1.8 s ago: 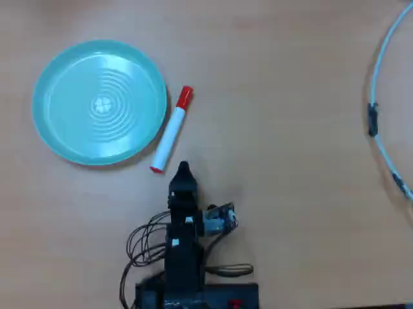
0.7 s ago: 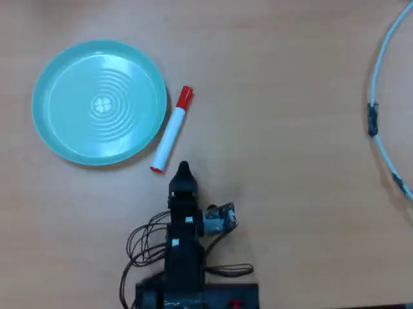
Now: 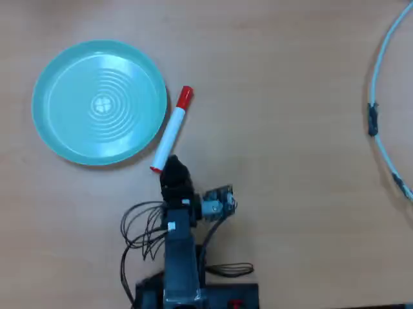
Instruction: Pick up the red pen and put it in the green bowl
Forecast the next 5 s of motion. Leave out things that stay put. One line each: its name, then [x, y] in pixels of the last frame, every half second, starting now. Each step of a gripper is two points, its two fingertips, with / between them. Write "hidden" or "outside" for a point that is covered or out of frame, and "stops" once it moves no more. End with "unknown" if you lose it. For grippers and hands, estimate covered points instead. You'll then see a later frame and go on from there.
white marker pen with red cap: [172, 129] [172, 129] [172, 129] [172, 129] [172, 129] [172, 129] [172, 129] [172, 129] [172, 129] [175, 130] [180, 132]
gripper: [172, 157]/[179, 182] [154, 131]/[170, 155] [141, 107]/[161, 128] [154, 113]/[174, 132] [156, 123]/[174, 142] [148, 128]/[169, 144] [147, 125]/[168, 141] [165, 124]/[182, 144] [161, 127]/[179, 146] [161, 133]/[178, 151] [161, 135]/[178, 153]

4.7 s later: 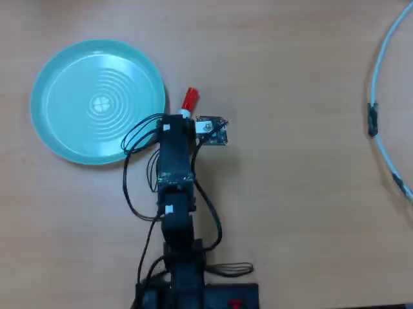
white marker pen with red cap: [177, 131] [182, 132] [187, 134] [187, 139] [177, 141] [148, 131] [108, 109] [94, 108] [83, 99] [75, 94] [68, 88]
gripper: [160, 134]/[178, 152] [164, 141]/[177, 155] [172, 154]/[174, 156] [173, 154]/[173, 156] [159, 140]/[159, 143] [127, 131]/[128, 134] [84, 107]/[86, 109] [70, 105]/[72, 107] [58, 96]/[60, 97] [54, 89]/[56, 90] [53, 88]/[57, 92]

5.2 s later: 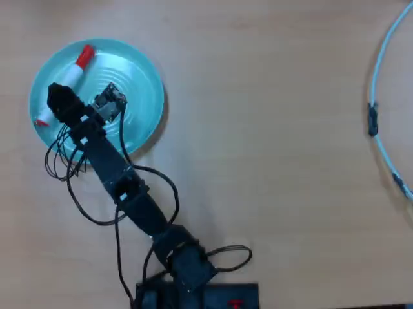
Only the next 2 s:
gripper: [49, 83]/[58, 92] [74, 95]/[84, 108] [101, 119]/[112, 132] [155, 148]/[162, 162] [183, 170]/[184, 184]

